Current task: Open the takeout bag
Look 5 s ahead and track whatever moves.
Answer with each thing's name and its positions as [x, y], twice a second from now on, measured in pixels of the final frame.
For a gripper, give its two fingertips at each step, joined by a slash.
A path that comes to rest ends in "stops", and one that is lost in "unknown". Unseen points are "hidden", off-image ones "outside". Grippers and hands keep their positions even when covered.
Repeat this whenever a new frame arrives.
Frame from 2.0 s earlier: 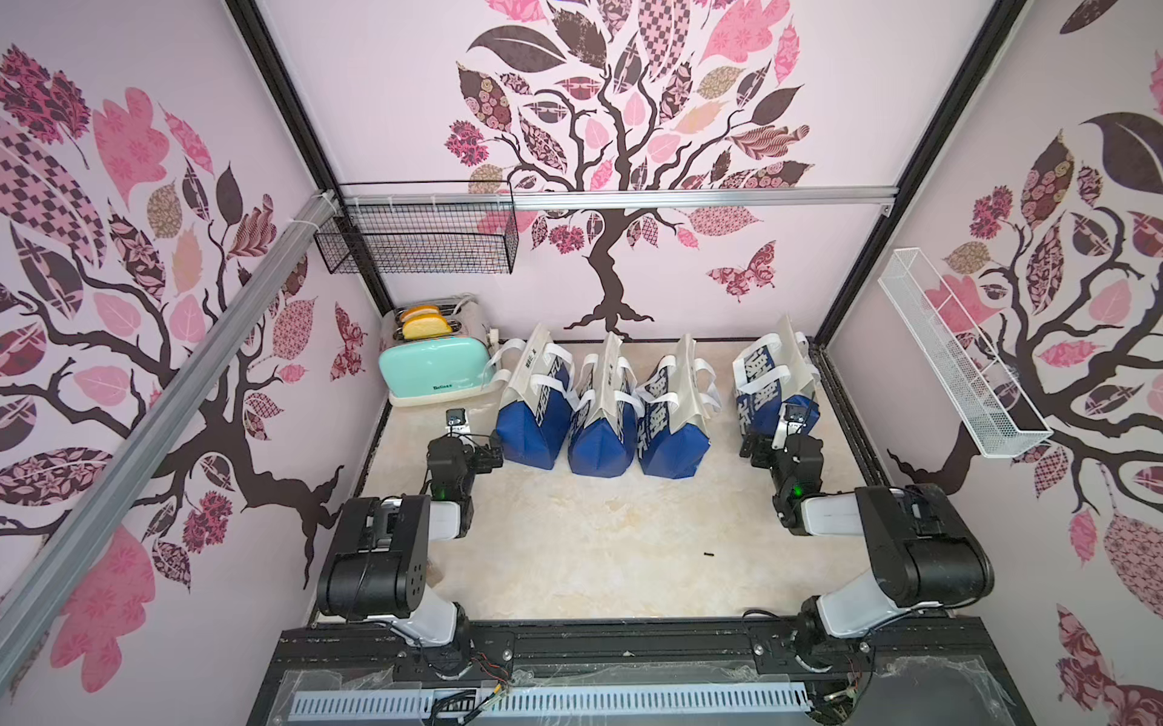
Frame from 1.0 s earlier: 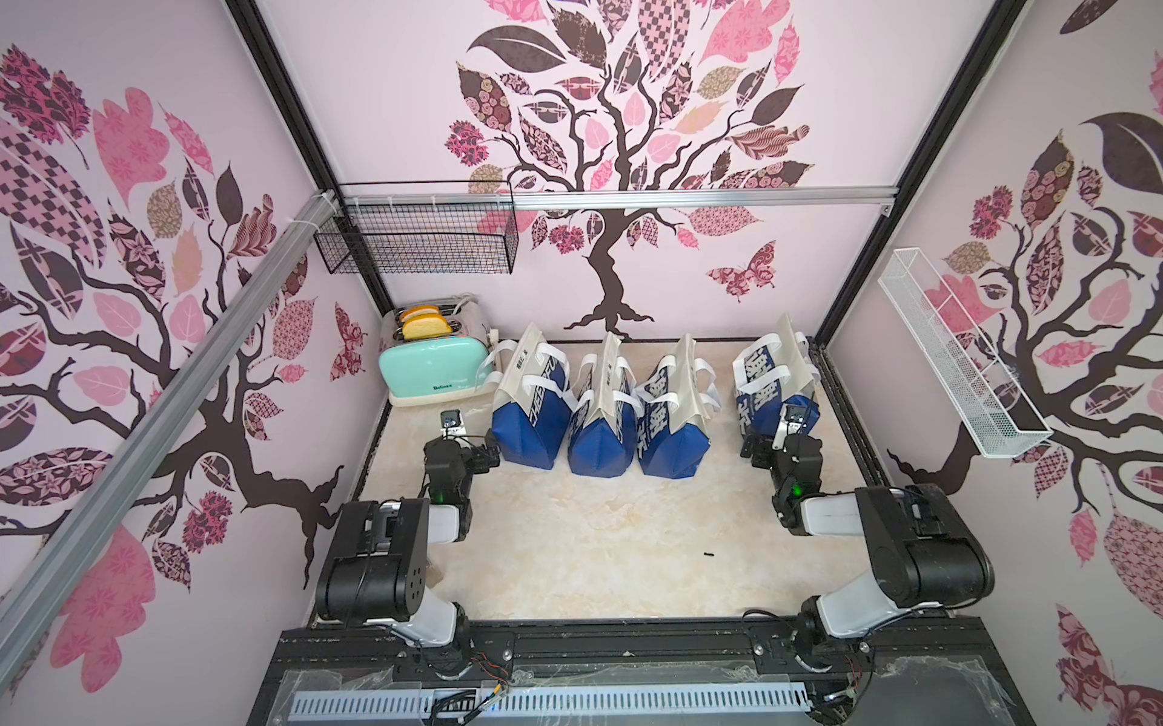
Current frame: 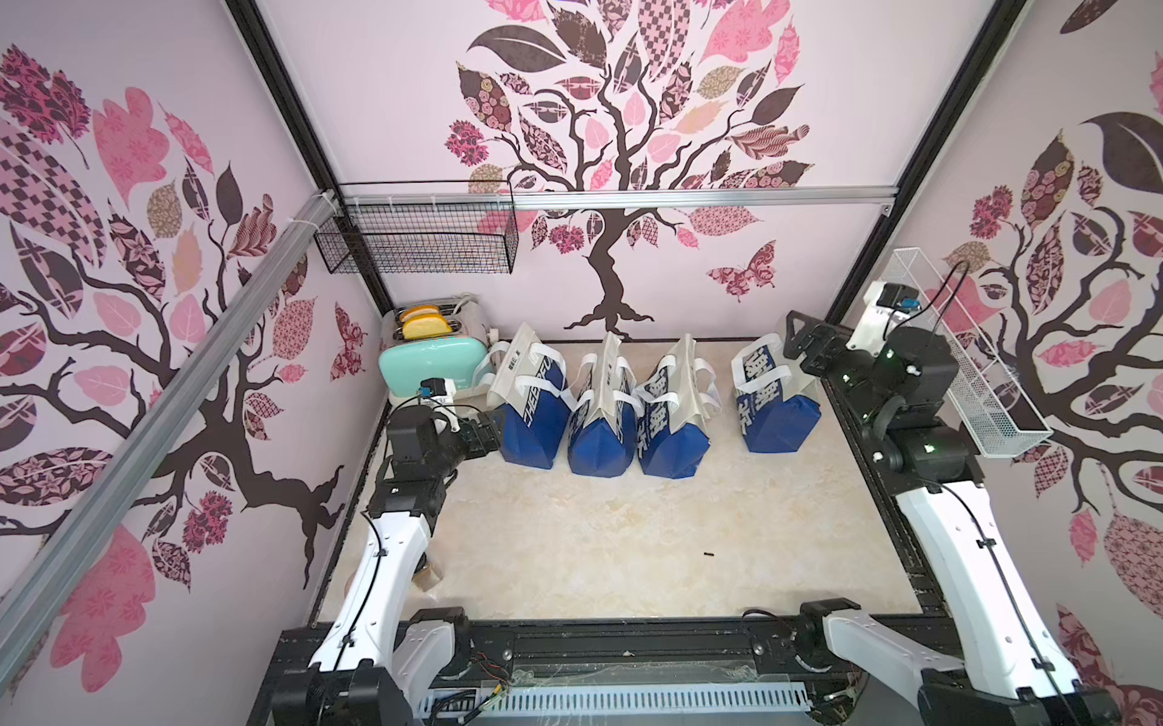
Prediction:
robot's left gripper: [470, 419]/[503, 412] [499, 433]/[522, 430] [512, 443]/[538, 440] [508, 416]/[530, 408] [519, 419]/[542, 415] [521, 420]/[545, 415] [533, 403]/[545, 400] [541, 399]/[541, 399] stops
robot's right gripper: [790, 312]/[838, 320] [690, 306]/[724, 293] [608, 339]/[636, 312] [574, 341]/[598, 315] [574, 345]/[597, 315] [571, 345]/[593, 316] [562, 355]/[581, 324] [551, 373]/[565, 343] [533, 382]/[544, 352] [524, 378]/[533, 351] [524, 375]/[532, 352]

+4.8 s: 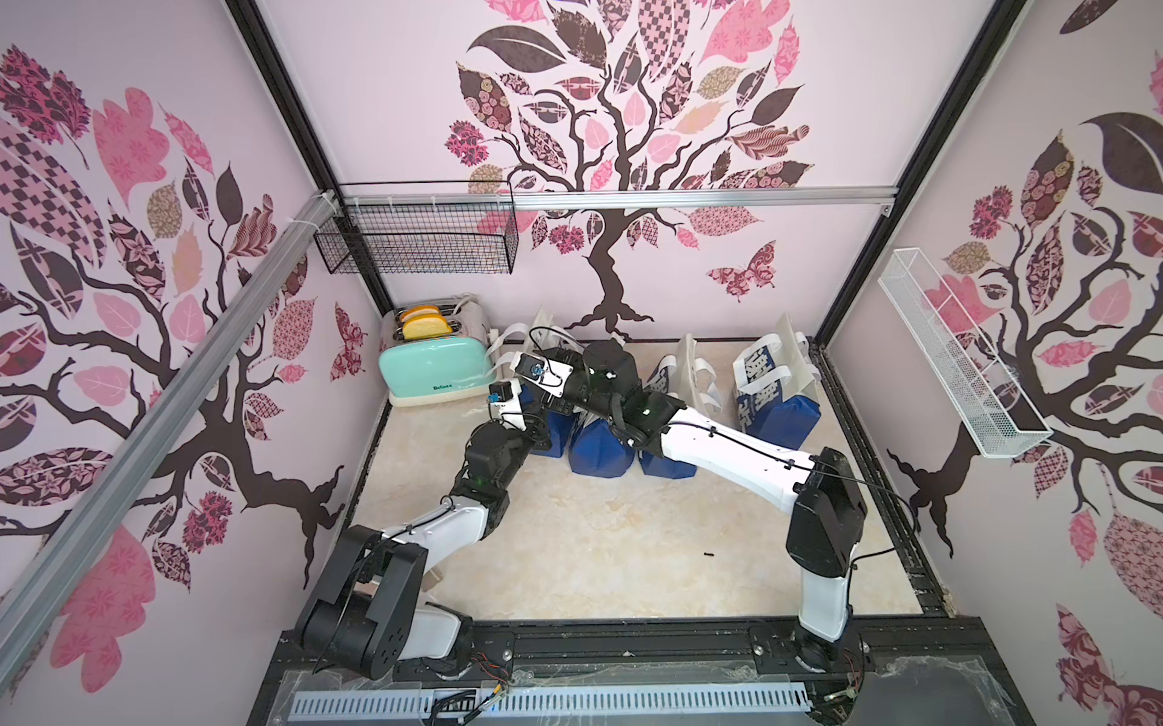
robot's left gripper: [547, 398]/[547, 398] [548, 399]/[548, 399] [549, 402]/[549, 402] [549, 407]/[549, 407] [550, 408]/[550, 408] [550, 409]/[550, 409] [537, 415]/[537, 415] [529, 419]/[529, 419] stops
robot's right gripper: [523, 377]/[531, 352] [526, 371]/[533, 351] [525, 368]/[530, 357] [527, 366]/[531, 356] [526, 364]/[529, 357] [526, 363]/[526, 363] [536, 351]/[536, 351] [538, 355]/[538, 354] [538, 318]/[546, 301] [530, 372]/[540, 344] [525, 383]/[533, 356]

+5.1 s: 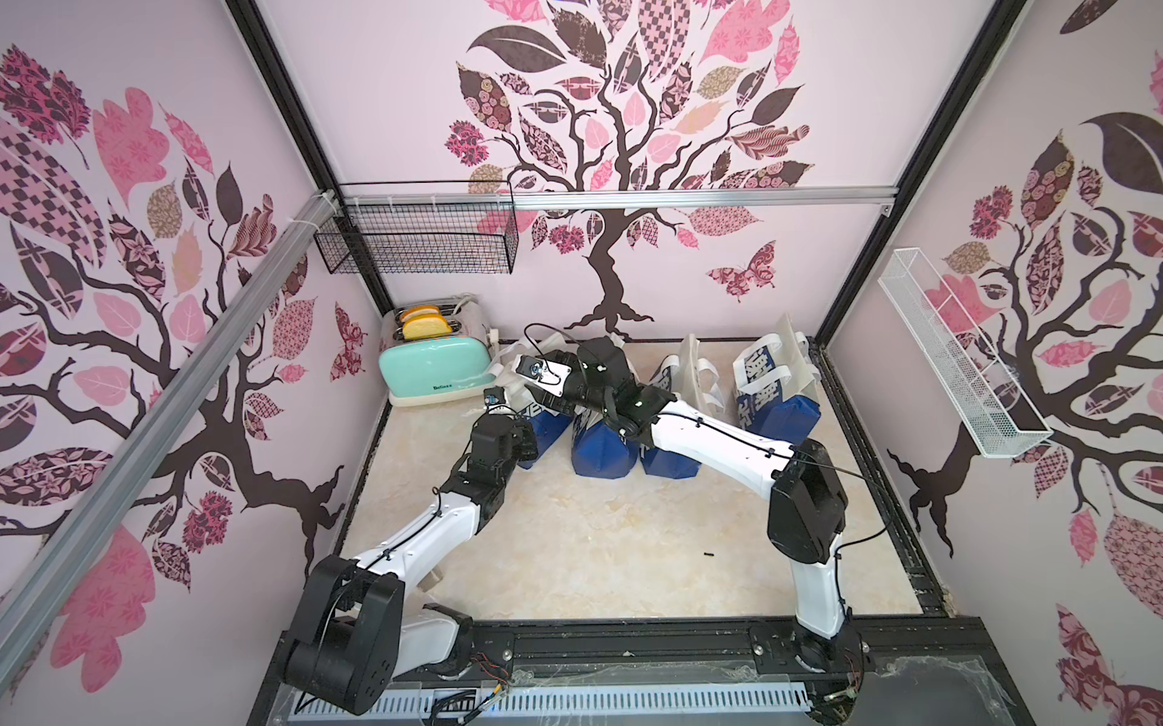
robot's right gripper: [525, 384]/[533, 358] [528, 382]/[534, 361] [524, 383]/[528, 369] [523, 380]/[523, 379] [531, 373]/[531, 372] [536, 369]/[536, 369] [534, 364]/[534, 364] [537, 364]/[543, 343] [534, 390]/[539, 373] stops

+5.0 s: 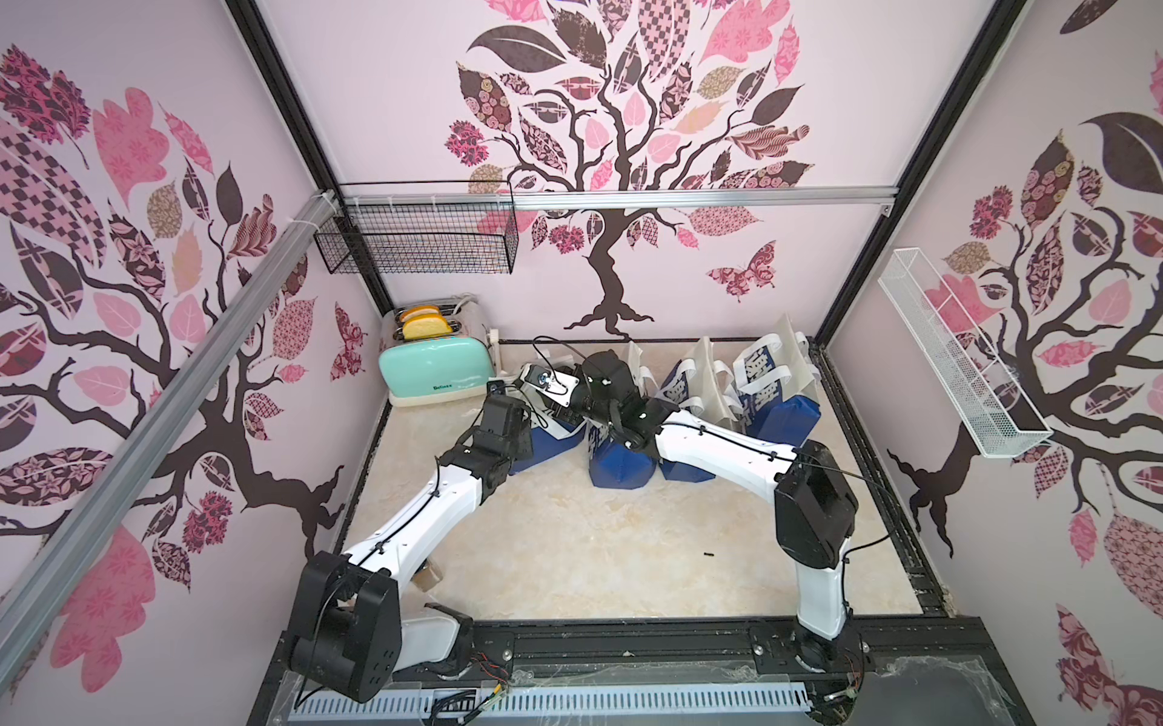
blue and white takeout bag: [543, 421] [543, 421] [542, 421] [541, 422] [540, 423] [540, 425] [537, 419] [535, 413] [532, 407] [530, 381] [527, 356]
robot's left gripper: [511, 432]/[511, 432] [510, 434]/[510, 434] [510, 434]/[510, 434] [510, 435]/[510, 435] [509, 436]/[509, 436] [507, 438]/[507, 438] [507, 442]/[507, 442] [503, 448]/[503, 448] [502, 432]/[502, 432] [501, 402]/[512, 397] [473, 426]/[515, 407]
robot's right gripper: [538, 387]/[545, 370] [539, 371]/[547, 354] [538, 370]/[544, 356] [539, 385]/[545, 369] [542, 380]/[545, 371] [543, 376]/[544, 376] [545, 355]/[545, 355] [538, 356]/[550, 318] [578, 333]/[607, 305] [639, 341]/[678, 317] [645, 369]/[683, 346]

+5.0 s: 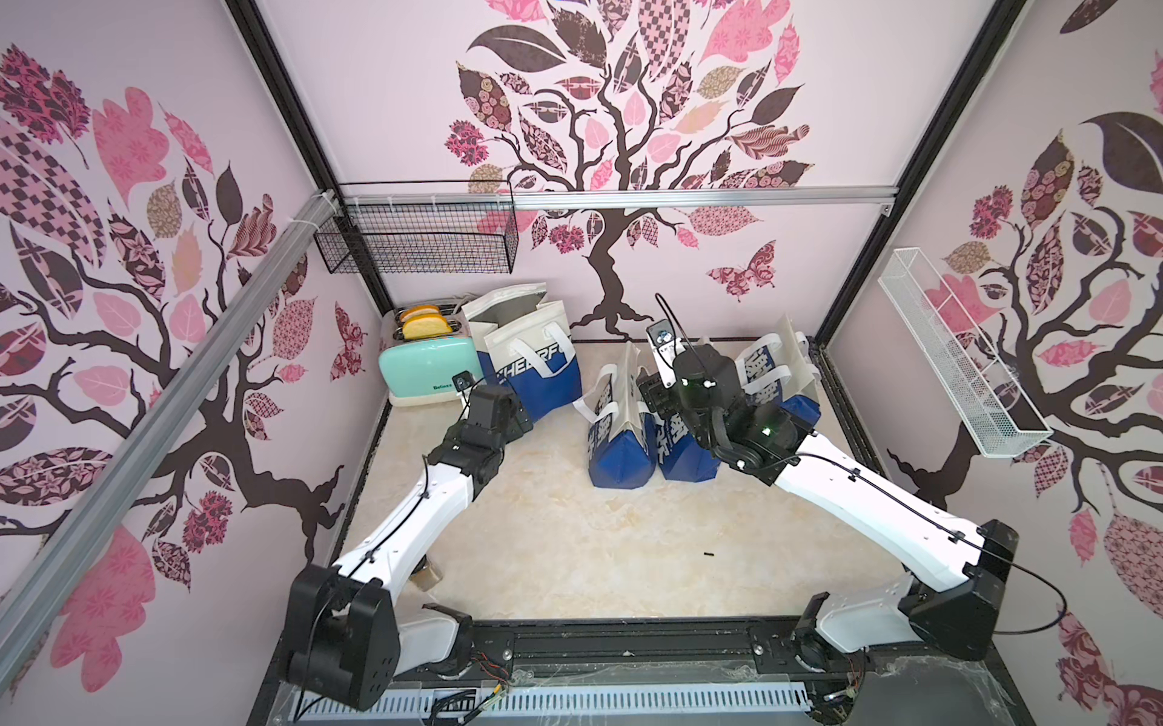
robot's left gripper: [473, 426]/[515, 407] [508, 458]/[545, 451] [601, 486]/[640, 501] [619, 451]/[657, 450] [630, 444]/[642, 442] [634, 433]/[634, 433] [625, 431]/[625, 431] [621, 434]/[621, 434] [618, 434]/[618, 434] [610, 441]/[610, 441] [601, 444]/[601, 444]
robot's right gripper: [645, 369]/[683, 346] [655, 362]/[694, 339] [697, 342]/[743, 325] [719, 352]/[766, 334] [721, 359]/[766, 342] [691, 391]/[724, 365] [648, 414]/[668, 381] [616, 408]/[633, 374] [605, 409]/[618, 383] [599, 395]/[599, 394] [597, 388]/[597, 388]

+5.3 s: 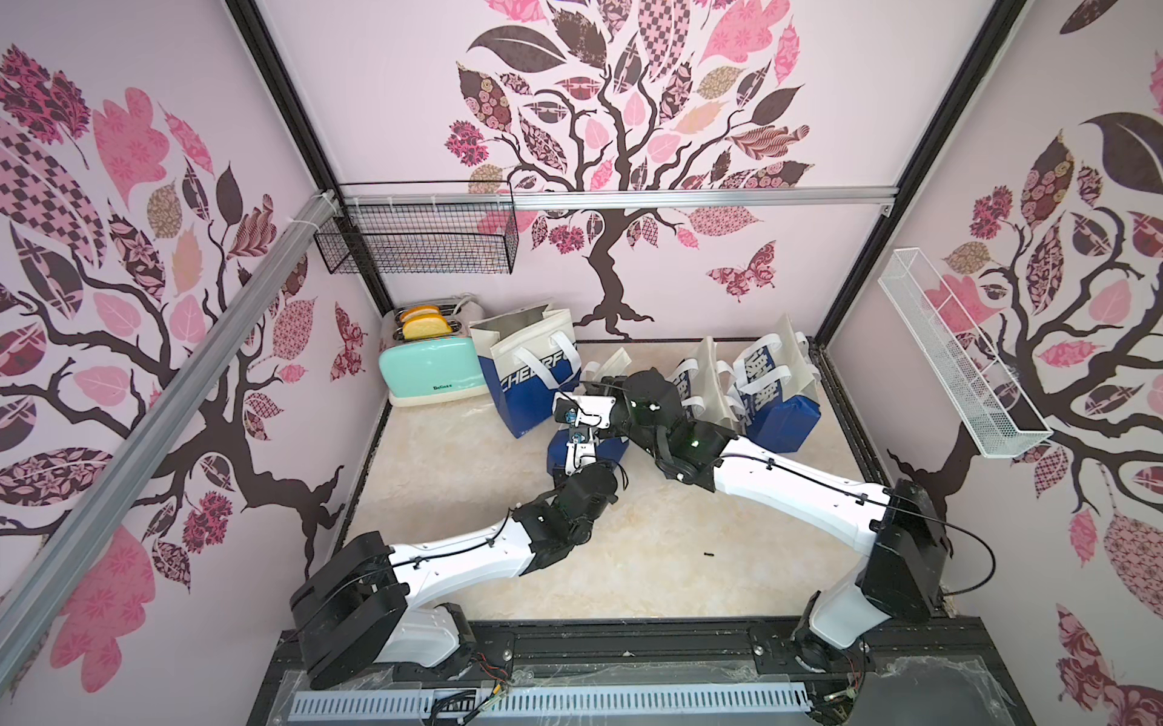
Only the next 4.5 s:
blue and white takeout bag: [592, 423] [592, 425] [592, 427] [592, 426] [590, 423] [589, 421] [590, 420] [596, 412] [605, 414] [620, 430]
robot's right gripper: [586, 382]/[586, 382] [592, 397]/[606, 366] [609, 415]/[624, 387] [595, 404]/[609, 377] [588, 393]/[598, 372] [580, 388]/[580, 387] [588, 384]/[588, 383] [589, 366]/[589, 365] [588, 360]/[588, 360] [623, 341]/[638, 307]

